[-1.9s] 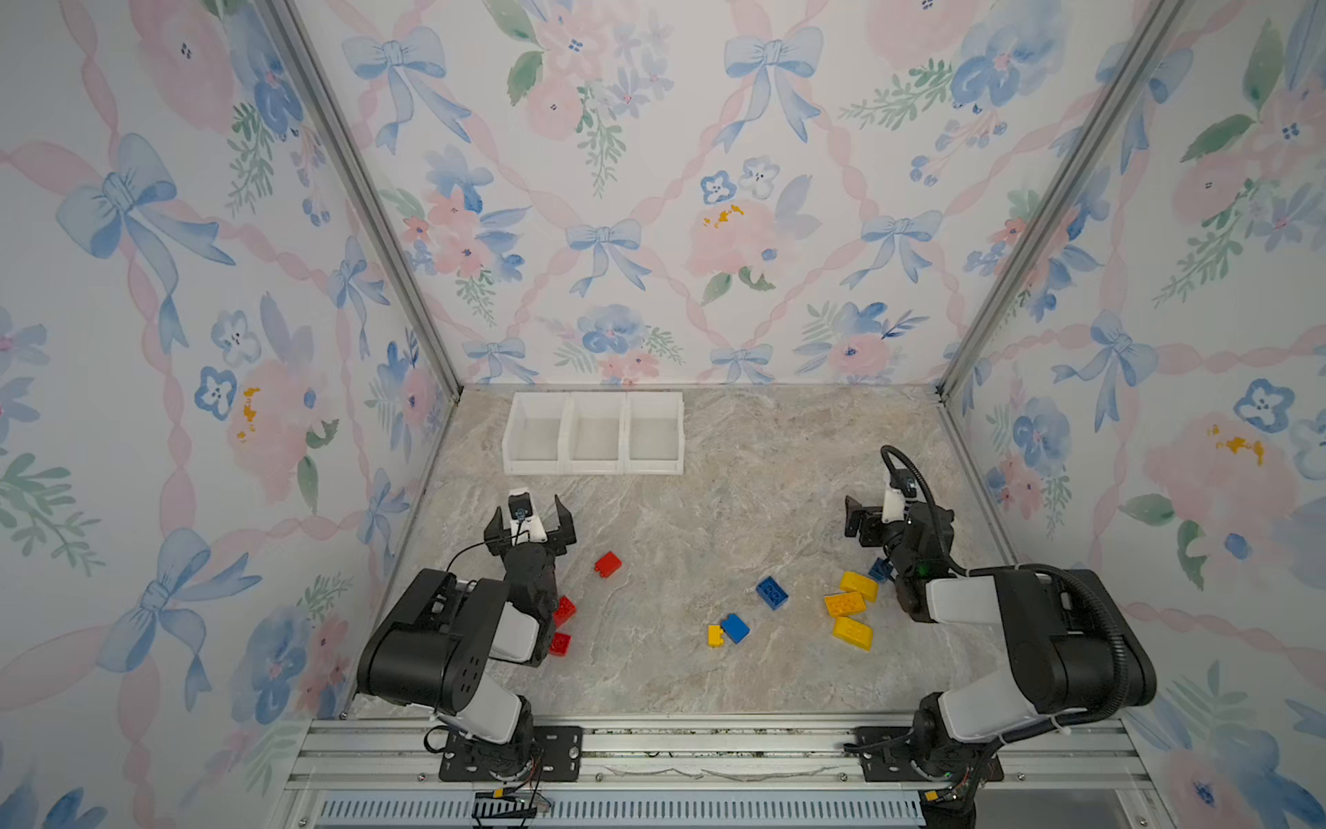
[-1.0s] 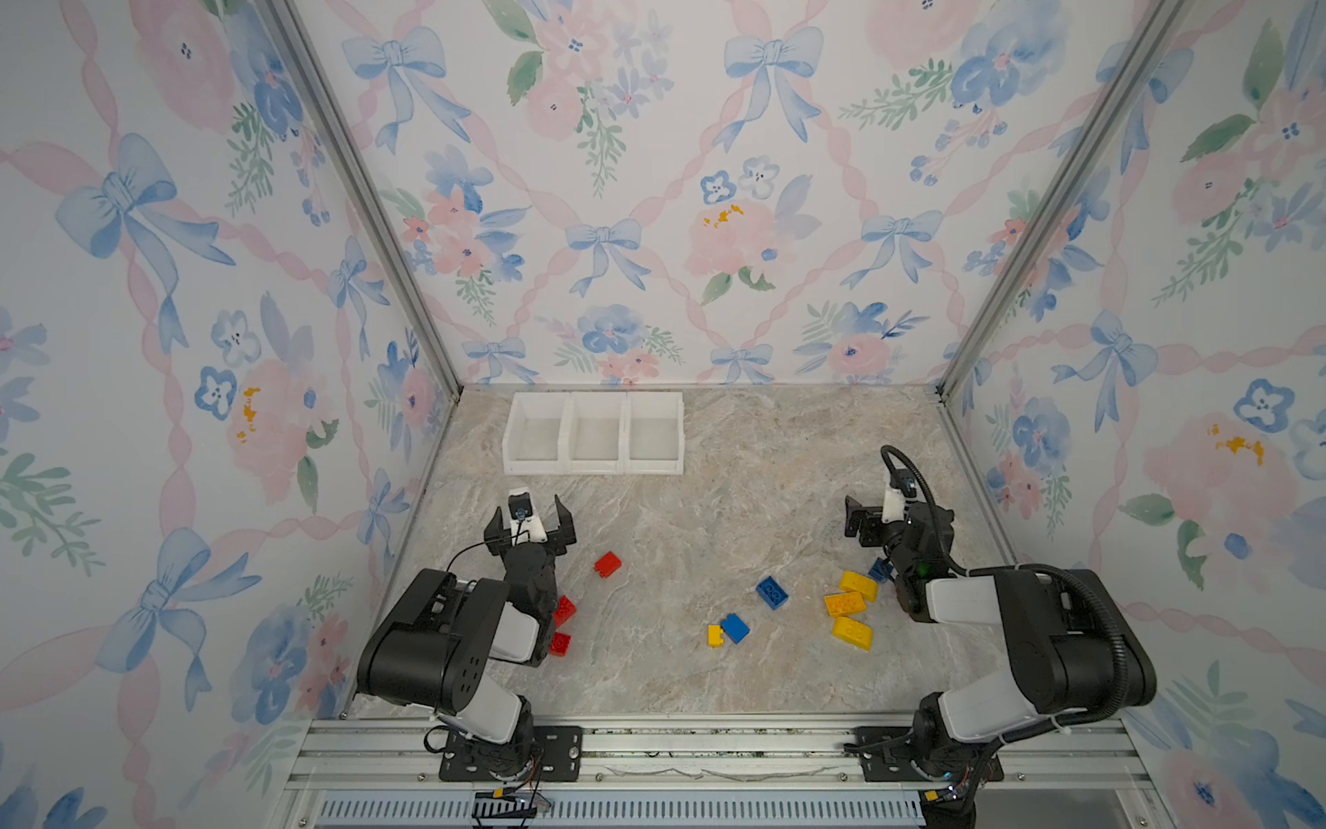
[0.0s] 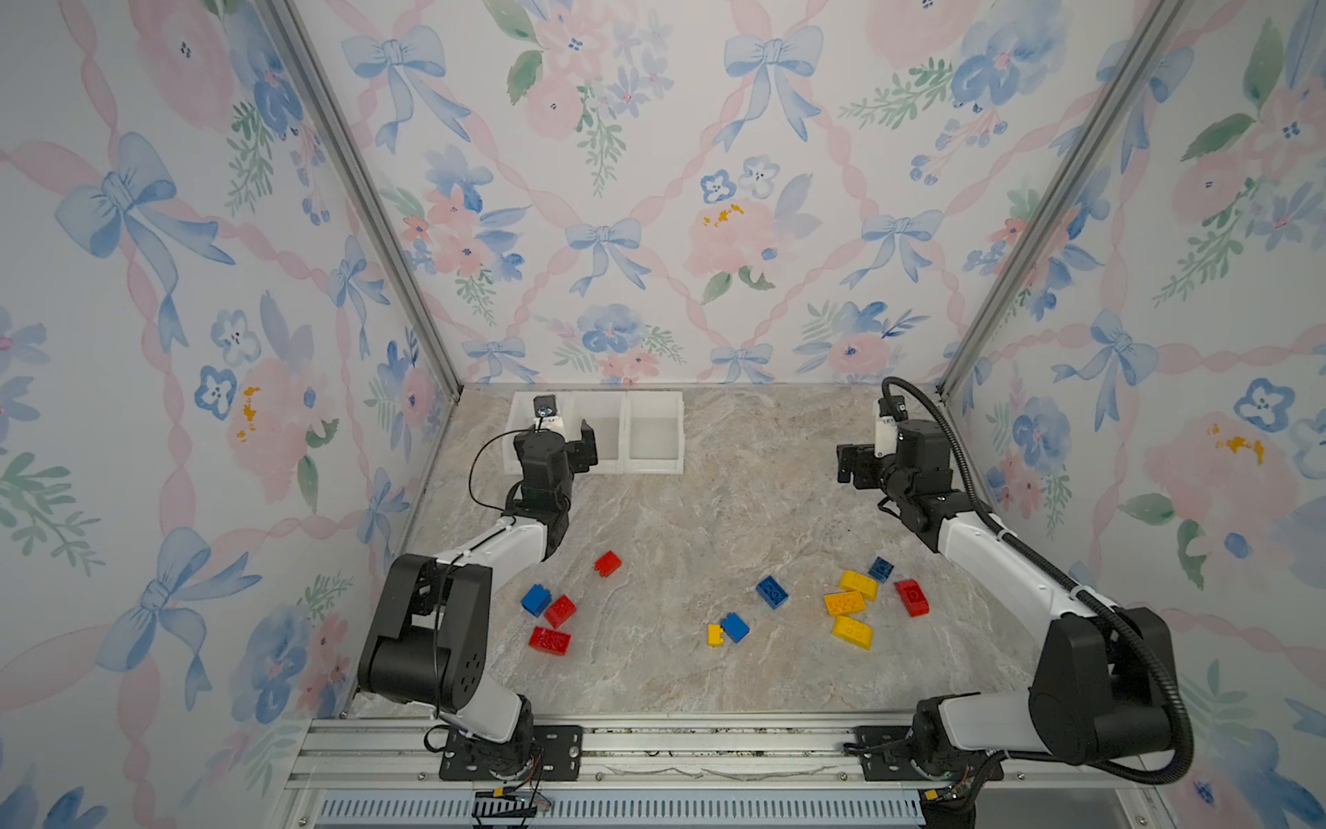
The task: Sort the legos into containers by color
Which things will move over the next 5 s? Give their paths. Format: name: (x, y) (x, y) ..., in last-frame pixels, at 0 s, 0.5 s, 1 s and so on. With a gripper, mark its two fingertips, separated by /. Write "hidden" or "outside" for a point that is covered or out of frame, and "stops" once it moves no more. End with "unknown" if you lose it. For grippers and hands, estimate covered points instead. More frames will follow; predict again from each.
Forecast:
white three-compartment tray: (595, 433) (595, 433) (595, 433) (601, 431) (626, 448) (651, 464) (696, 489) (709, 495) stops
robot's left gripper: (539, 428)/(585, 424) (561, 402)/(599, 400) (558, 417)/(588, 415) (568, 423)/(580, 422) (581, 432)/(590, 431) (616, 458)/(625, 457) (662, 480)/(671, 480) (671, 490)/(685, 489) (663, 486)/(696, 484) (652, 486)/(690, 483) (630, 504)/(669, 499)
robot's right gripper: (837, 449)/(888, 446) (814, 470)/(863, 468) (811, 475)/(859, 474) (808, 477)/(856, 476) (805, 477)/(853, 476) (808, 480)/(857, 478) (809, 487)/(858, 486) (813, 492)/(862, 492) (854, 524)/(906, 540) (871, 546)/(919, 571) (865, 545)/(903, 566)

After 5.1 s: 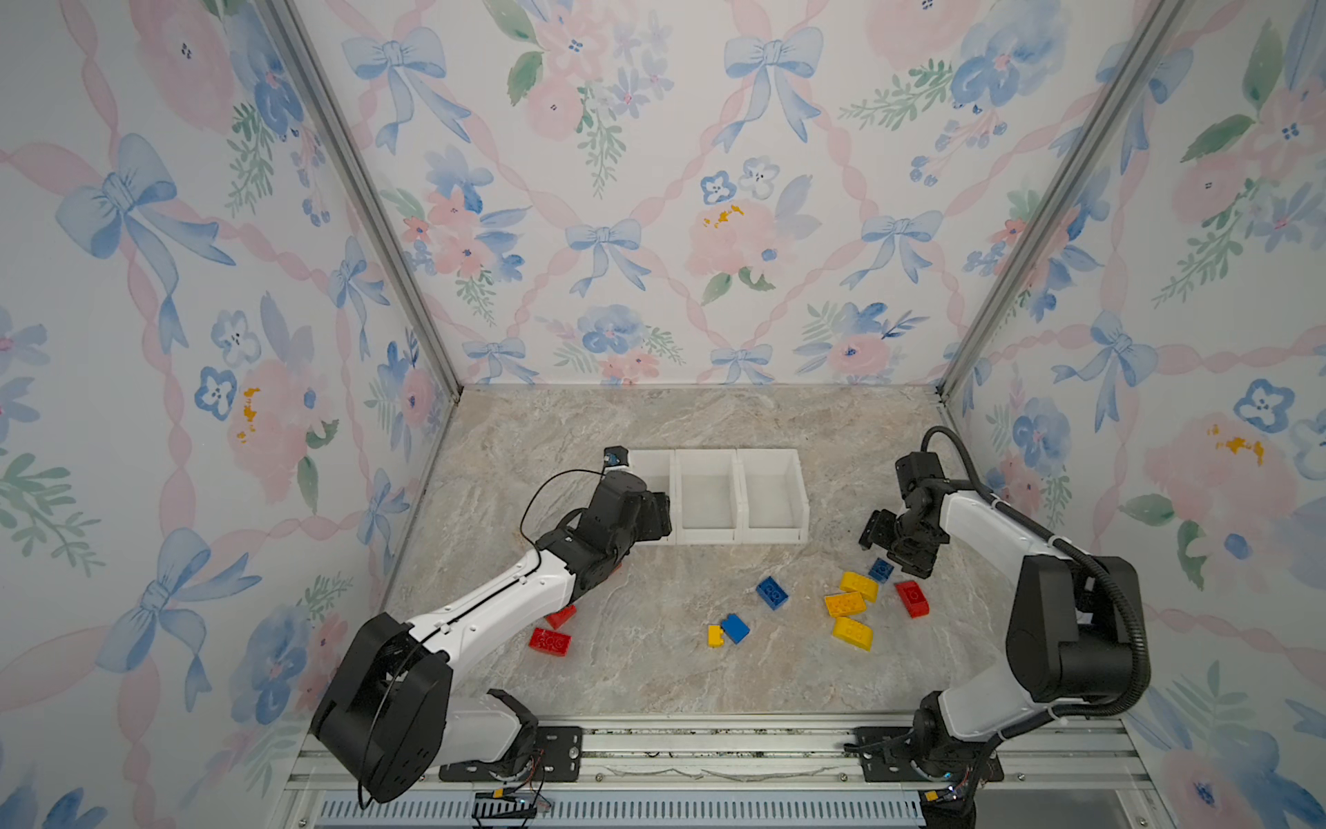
small dark blue lego brick: (881, 568) (881, 568) (879, 568) (878, 568) hidden hidden hidden (696, 516) stops
robot's left gripper: (630, 504)/(669, 500) (630, 504)/(669, 499) (626, 507)/(665, 502) (611, 516)/(651, 510) (604, 532)/(644, 526) (597, 540)/(637, 534) (590, 544)/(630, 536) (585, 545)/(625, 537) (582, 554)/(621, 545) (581, 551)/(614, 544) (593, 562)/(622, 551)
robot's right gripper: (865, 547)/(902, 568) (867, 559)/(895, 575) (872, 562)/(887, 571) (854, 542)/(870, 550) (759, 502)/(775, 504) (704, 505)/(720, 505) (691, 509)/(706, 507) (688, 511)/(714, 509) (687, 502)/(721, 500) (708, 499)/(748, 497) (722, 499)/(764, 497)

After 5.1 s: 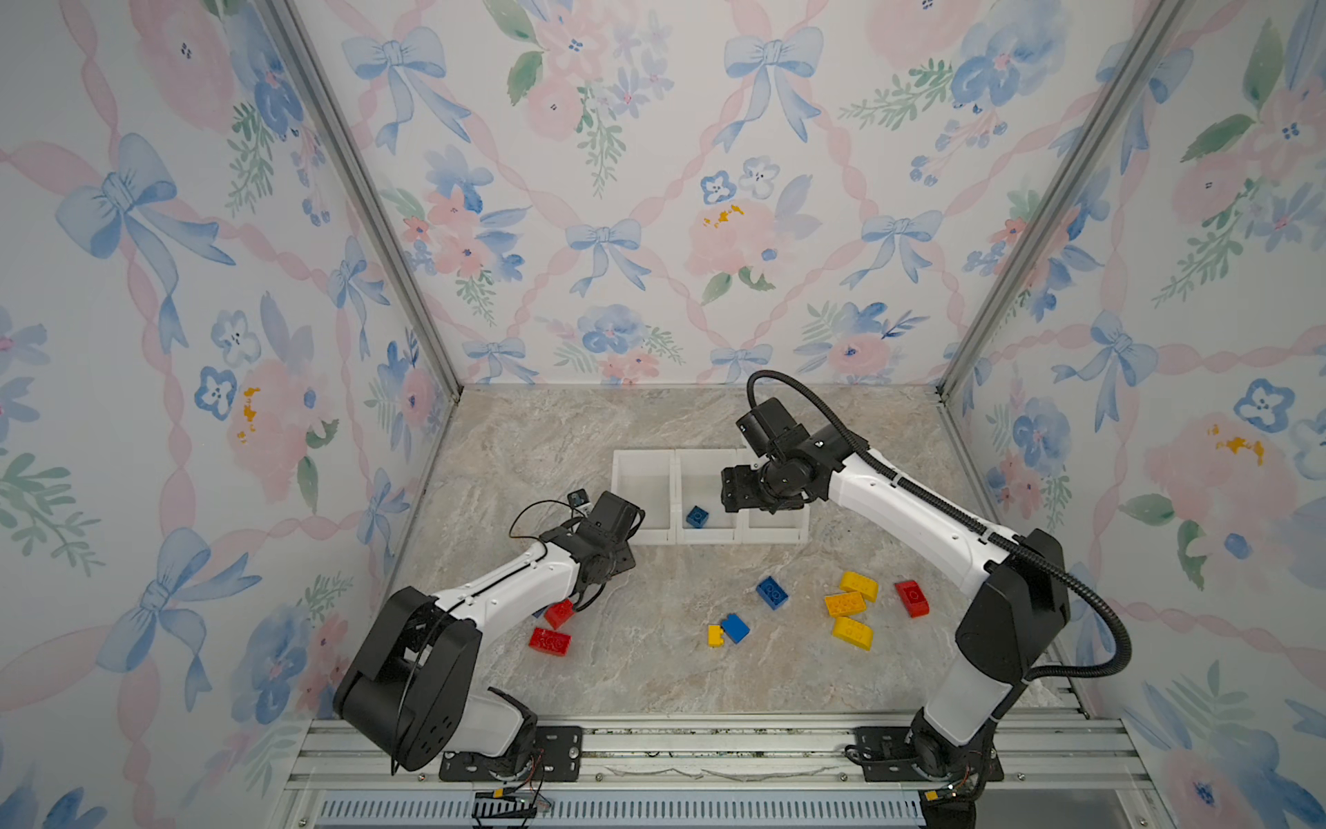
robot's left gripper: (593, 564)/(621, 552) (589, 574)/(620, 558) (589, 575)/(620, 559) (591, 574)/(615, 562) (594, 572)/(614, 562) (593, 571)/(612, 561) (615, 507)/(635, 499) (636, 504)/(656, 502) (632, 504)/(662, 502) stops
robot's right gripper: (724, 498)/(766, 497) (728, 496)/(771, 495) (732, 496)/(776, 495) (734, 494)/(778, 493) (736, 496)/(780, 496) (741, 500)/(784, 500) (742, 505)/(785, 507) (751, 503)/(795, 507) (760, 503)/(805, 508) (782, 520)/(828, 529) (817, 575)/(870, 588)

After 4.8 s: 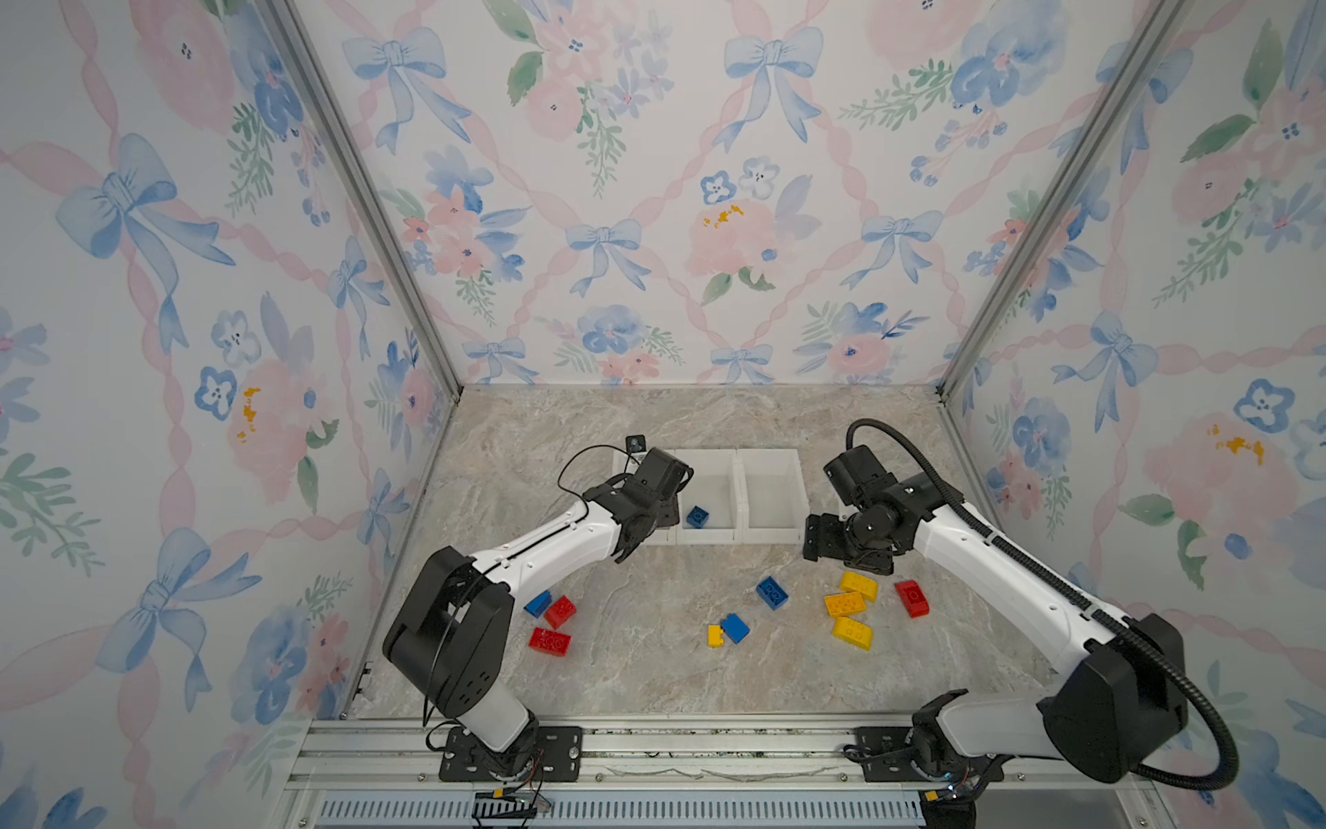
long yellow lego brick: (854, 632) (854, 632) (853, 633) (852, 636) (847, 641) (840, 644) (837, 646) (830, 627) (809, 575) (784, 517) (769, 507)
robot's left gripper: (629, 504)/(666, 499) (625, 507)/(666, 502) (620, 515)/(663, 510) (616, 523)/(660, 517) (612, 528)/(656, 521) (610, 529)/(654, 521) (607, 533)/(651, 525) (603, 538)/(647, 529) (598, 543)/(644, 532) (589, 553)/(635, 540) (586, 558)/(633, 545)
robot's right gripper: (805, 551)/(855, 562) (823, 603)/(878, 618) (818, 608)/(871, 620) (815, 614)/(867, 625) (811, 631)/(858, 636) (819, 636)/(845, 636) (822, 638)/(841, 637) (818, 621)/(836, 621) (796, 561)/(815, 561) (773, 504)/(790, 504) (757, 494)/(772, 493)

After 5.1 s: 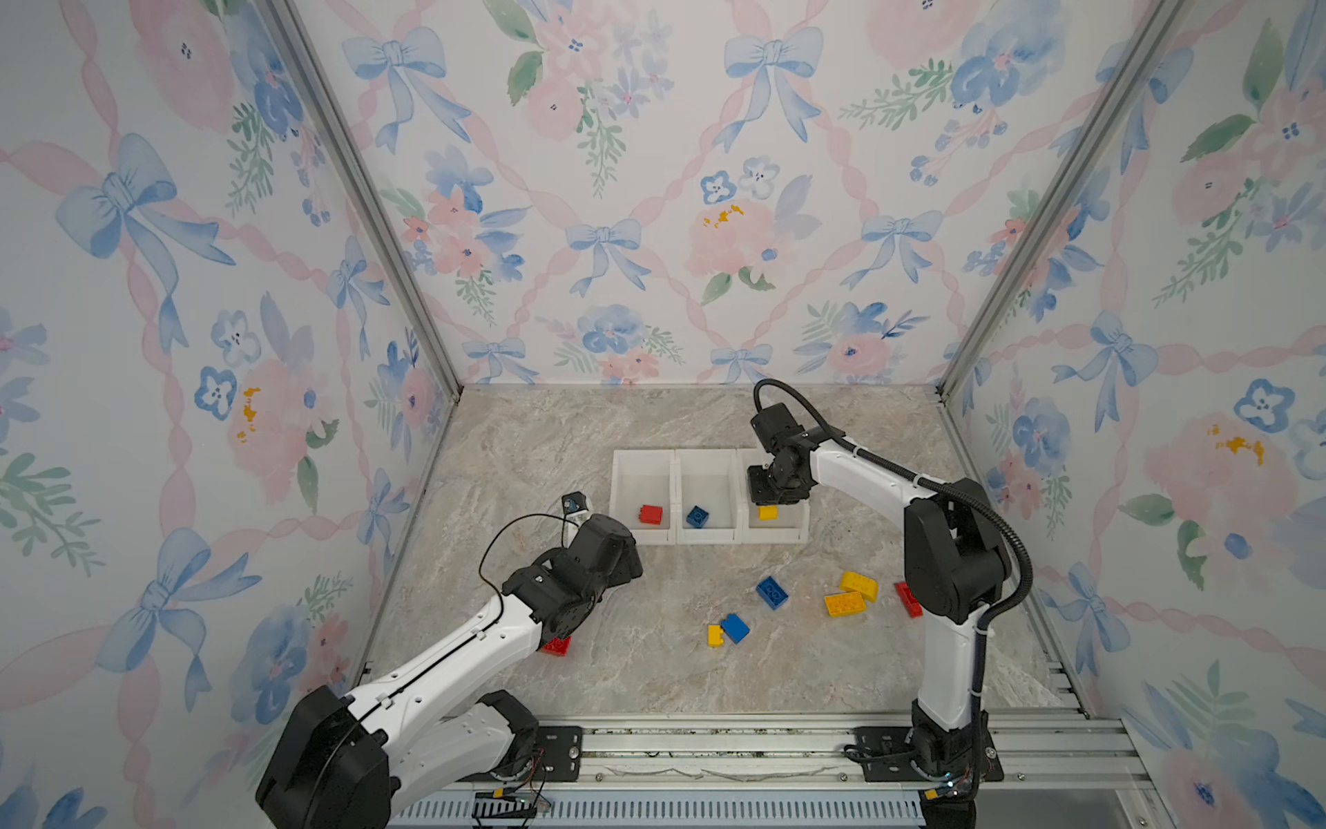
robot's left gripper: (585, 559)/(631, 545) (582, 560)/(629, 545) (568, 565)/(613, 547) (531, 569)/(573, 544) (514, 587)/(550, 563) (516, 600)/(551, 575) (521, 610)/(555, 586) (526, 615)/(554, 596) (529, 606)/(550, 592) (568, 556)/(589, 546) (645, 511)/(668, 507)
robot's right gripper: (756, 497)/(771, 496) (748, 495)/(775, 494) (751, 493)/(786, 492) (756, 498)/(801, 497) (760, 507)/(809, 505) (760, 507)/(811, 505) (760, 510)/(812, 509) (761, 509)/(812, 509) (761, 509)/(813, 509) (769, 525)/(822, 528) (776, 534)/(829, 539)

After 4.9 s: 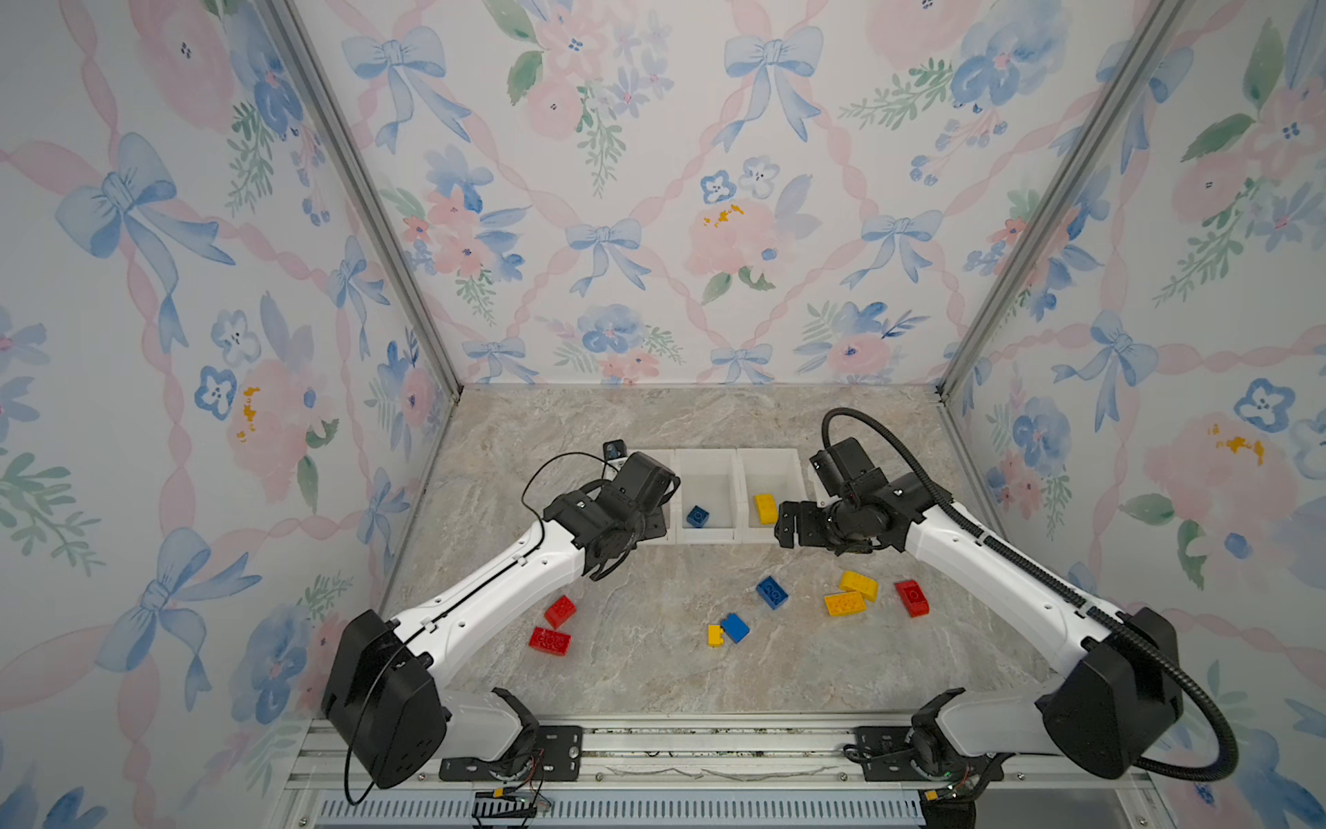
orange-yellow lego brick: (843, 605) (843, 605) (843, 605) (843, 605) (843, 605) (843, 605) (843, 605) (843, 605) (844, 603) (845, 601) (829, 558)
robot's left gripper: (628, 517)/(651, 512) (692, 497)/(713, 497) (711, 495)/(731, 496) (704, 494)/(738, 496) (703, 489)/(740, 491) (683, 481)/(728, 480) (634, 508)/(682, 501) (626, 509)/(674, 501) (621, 509)/(669, 500) (619, 510)/(667, 500) (612, 517)/(660, 507)
robot's right gripper: (776, 533)/(828, 538) (782, 540)/(835, 547) (793, 543)/(847, 553) (801, 541)/(854, 554) (806, 548)/(859, 568) (814, 568)/(859, 606) (830, 577)/(860, 618) (831, 581)/(855, 615) (834, 590)/(851, 614) (837, 596)/(849, 612) (821, 555)/(836, 567)

